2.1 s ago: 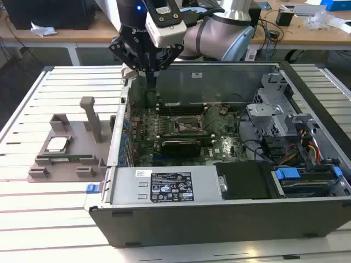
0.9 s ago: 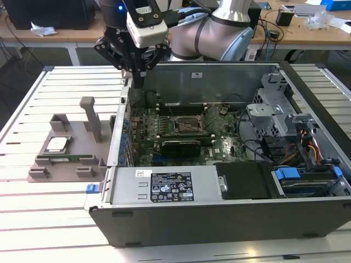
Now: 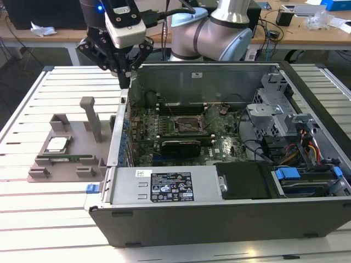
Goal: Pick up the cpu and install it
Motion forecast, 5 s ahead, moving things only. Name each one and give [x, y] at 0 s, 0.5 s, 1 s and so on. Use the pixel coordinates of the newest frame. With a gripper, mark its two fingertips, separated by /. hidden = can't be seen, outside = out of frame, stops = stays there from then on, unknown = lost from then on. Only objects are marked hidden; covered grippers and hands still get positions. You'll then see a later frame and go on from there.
gripper: [129, 87]/[129, 86] [121, 87]/[120, 87] [114, 87]/[114, 87] [109, 87]/[108, 87] [102, 87]/[101, 87] [96, 87]/[95, 87] [91, 87]/[91, 87] [87, 87]/[87, 87] [84, 88]/[84, 88] [82, 88]/[82, 88] [76, 88]/[76, 88]

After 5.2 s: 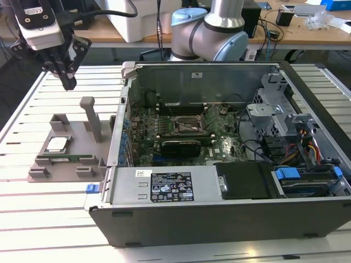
gripper: [74, 88]/[74, 88] [69, 88]/[69, 88] [64, 88]/[63, 88] [58, 88]/[58, 88] [51, 88]/[51, 88] [47, 88]/[47, 88] [43, 88]/[42, 88] [38, 88]/[38, 88] [33, 88]/[33, 88] [29, 89]/[28, 89] [23, 89]/[23, 89]

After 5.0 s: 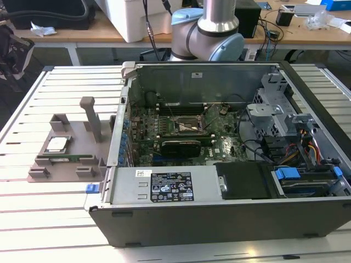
gripper: [23, 89]/[23, 89] [18, 89]/[18, 89] [14, 89]/[13, 89] [12, 89]/[11, 89] [11, 89]/[11, 89] [11, 89]/[11, 89] [18, 89]/[4, 89] [23, 88]/outside [24, 90]/outside [25, 92]/outside [27, 94]/[2, 94]

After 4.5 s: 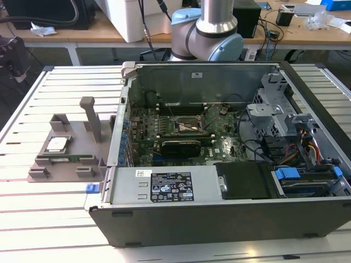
gripper: [25, 92]/outside [27, 94]/[2, 94] [28, 97]/[3, 96] [30, 99]/[5, 99] [31, 101]/[6, 101] [32, 104]/[8, 104] [34, 107]/[10, 106] [35, 108]/[11, 108] [36, 109]/[12, 109] [36, 111]/[13, 111] [38, 113]/[14, 112]

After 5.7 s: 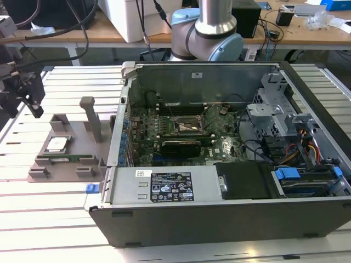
gripper: [39, 116]/[16, 115] [40, 117]/[17, 116] [41, 119]/[18, 118] [42, 120]/[19, 119] [42, 121]/[20, 121] [43, 122]/[21, 122] [44, 124]/[22, 123] [45, 125]/[23, 125] [46, 126]/[24, 125] [47, 127]/[25, 127] [49, 127]/[27, 127]

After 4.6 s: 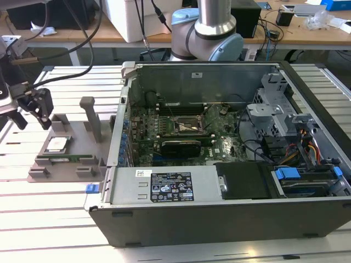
gripper: [47, 127]/[25, 127] [49, 127]/[28, 127] [53, 128]/[31, 128] [54, 129]/[33, 129] [55, 129]/[33, 130] [55, 130]/[34, 131] [56, 131]/[35, 132] [57, 133]/[36, 134] [58, 134]/[37, 135] [59, 136]/[38, 137] [60, 137]/[39, 138]

